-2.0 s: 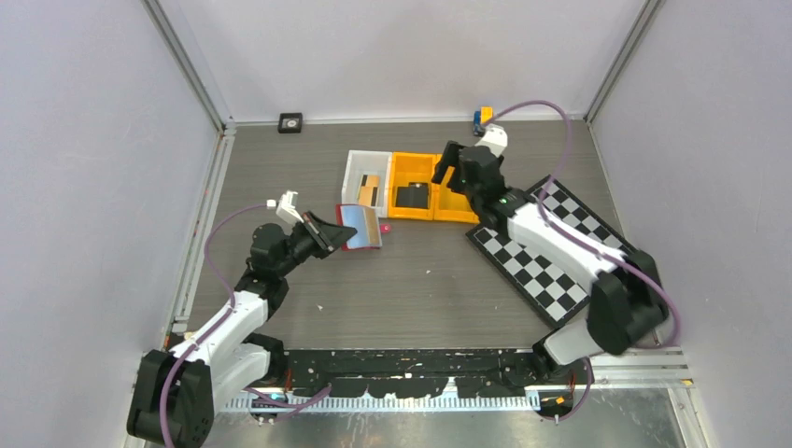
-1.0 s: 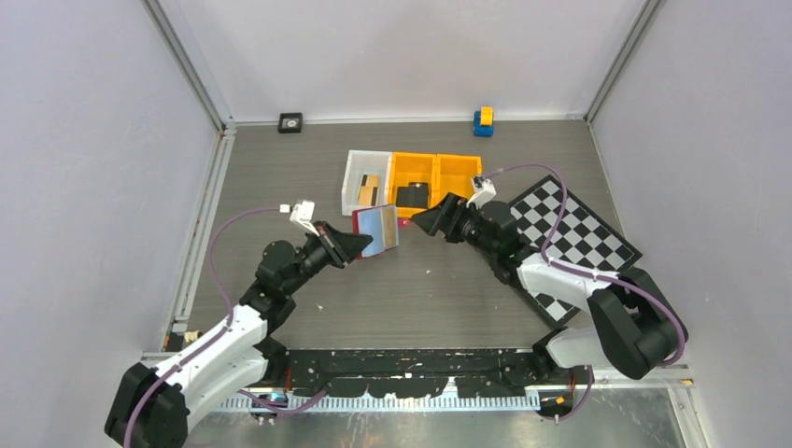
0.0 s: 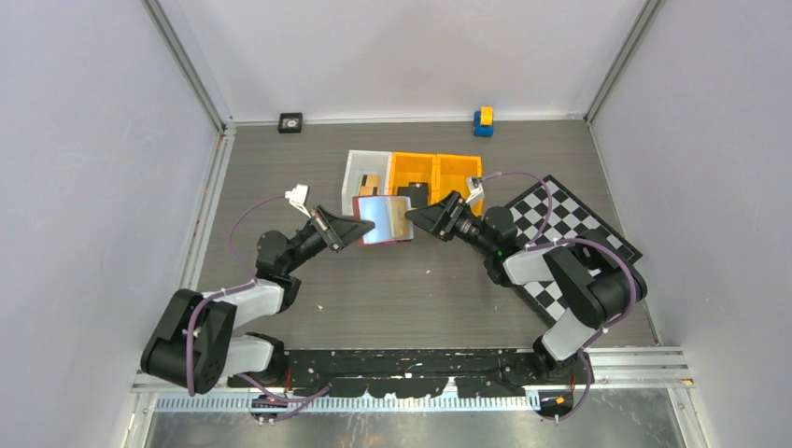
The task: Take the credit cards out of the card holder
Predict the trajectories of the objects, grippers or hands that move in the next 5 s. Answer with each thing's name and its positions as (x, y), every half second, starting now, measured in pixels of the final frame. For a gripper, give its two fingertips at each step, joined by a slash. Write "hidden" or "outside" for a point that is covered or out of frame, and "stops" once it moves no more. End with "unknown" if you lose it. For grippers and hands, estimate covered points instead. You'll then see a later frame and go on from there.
robot's left gripper: (373, 222)/(373, 222) (372, 219)/(372, 219) (371, 218)/(371, 218) (372, 218)/(372, 218) (366, 222)/(366, 222) (366, 226)/(367, 225) (366, 226)/(367, 226) (366, 227)/(366, 227) (336, 230)/(347, 224) (343, 229)/(352, 225) (380, 236)/(385, 235)

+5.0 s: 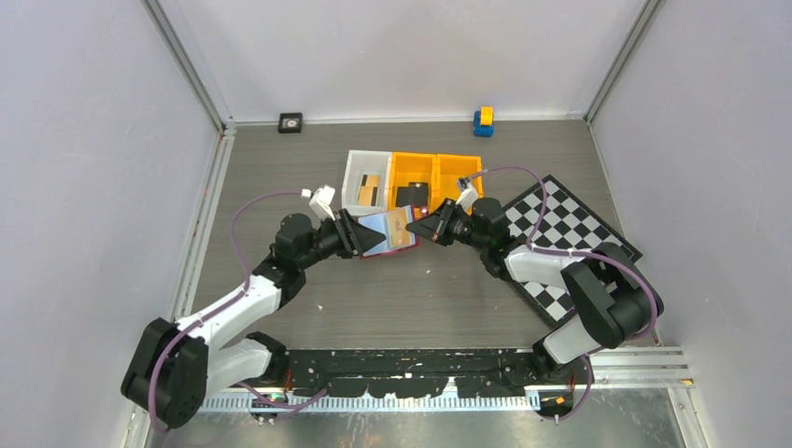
red card holder: (387, 231) (385, 227) (382, 224) (378, 226) (376, 224) (376, 226) (375, 223) (373, 221) (380, 225) (387, 229) (404, 218)
robot's left gripper: (378, 236)/(384, 235) (385, 242)/(387, 241) (379, 235)/(382, 233) (379, 232)/(382, 230) (376, 227)/(378, 225) (376, 232)/(378, 229) (375, 227)/(376, 225) (375, 221)/(375, 220) (381, 227)/(381, 226) (357, 226)/(364, 222) (342, 233)/(358, 222)
robot's right gripper: (408, 227)/(409, 227) (406, 223)/(406, 223) (404, 221)/(404, 221) (399, 221)/(399, 222) (398, 220)/(398, 220) (397, 222)/(397, 222) (396, 219)/(396, 219) (394, 219)/(394, 219) (389, 232)/(389, 232) (407, 223)/(407, 223) (424, 216)/(425, 216)

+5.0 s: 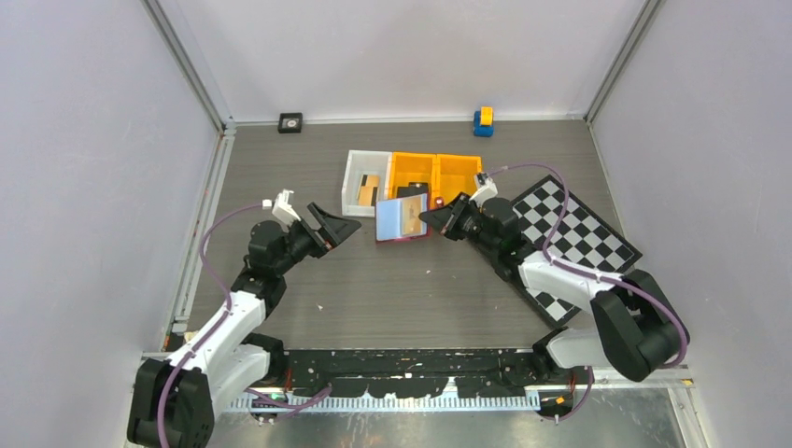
red card holder: (402, 218) (425, 221) (437, 213) (449, 216) (440, 219) (424, 218) (418, 218) (417, 219) (424, 215) (430, 214) (433, 215)
robot's left gripper: (342, 233)/(358, 222) (343, 234)/(358, 223) (343, 234)/(359, 223) (344, 234)/(360, 223) (356, 234)/(369, 226) (377, 225)/(391, 221) (384, 232)/(396, 227) (383, 232)/(395, 228) (390, 238)/(414, 245) (407, 237)/(431, 254) (419, 235)/(441, 252)
robot's right gripper: (423, 216)/(423, 216) (443, 220)/(444, 221) (463, 213)/(464, 214) (474, 209)/(475, 209) (457, 217)/(458, 217) (443, 214)/(444, 214) (438, 218)/(438, 218) (437, 216)/(437, 217) (441, 215)/(442, 215) (451, 214)/(452, 214) (451, 216)/(451, 217)

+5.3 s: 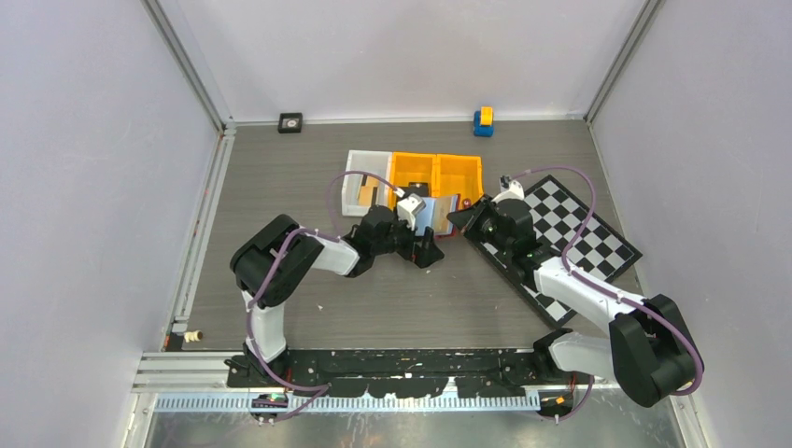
red card holder: (434, 215) (443, 215) (444, 213) (438, 213) (433, 218) (430, 218) (421, 221) (413, 228) (415, 225) (414, 219) (411, 214)
robot's left gripper: (423, 238)/(444, 254) (436, 235)/(457, 254) (448, 234)/(468, 254) (420, 215)/(445, 235) (402, 230)/(429, 249) (386, 227)/(411, 230) (391, 232)/(415, 233) (391, 233)/(420, 238) (358, 239)/(384, 234) (367, 226)/(392, 224) (378, 229)/(399, 225)
robot's right gripper: (450, 216)/(451, 217) (452, 216)/(452, 216) (454, 213)/(455, 214) (451, 216)/(452, 217) (451, 218)/(451, 218) (451, 218)/(451, 218) (439, 221)/(439, 221) (424, 226)/(424, 226) (433, 224)/(434, 224) (435, 219)/(435, 219) (431, 212)/(432, 213)

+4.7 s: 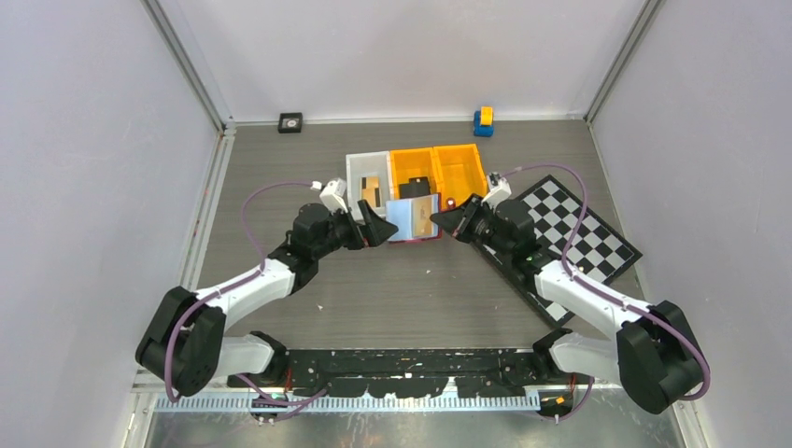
robot's left gripper: (372, 229)/(396, 226) (377, 228)/(396, 221) (392, 219)/(395, 217) (393, 217)/(393, 217) (362, 221)/(374, 213) (394, 224)/(399, 223) (408, 229)/(411, 228) (406, 229)/(410, 227) (407, 229)/(410, 227) (406, 221)/(407, 220) (406, 220)/(407, 219)

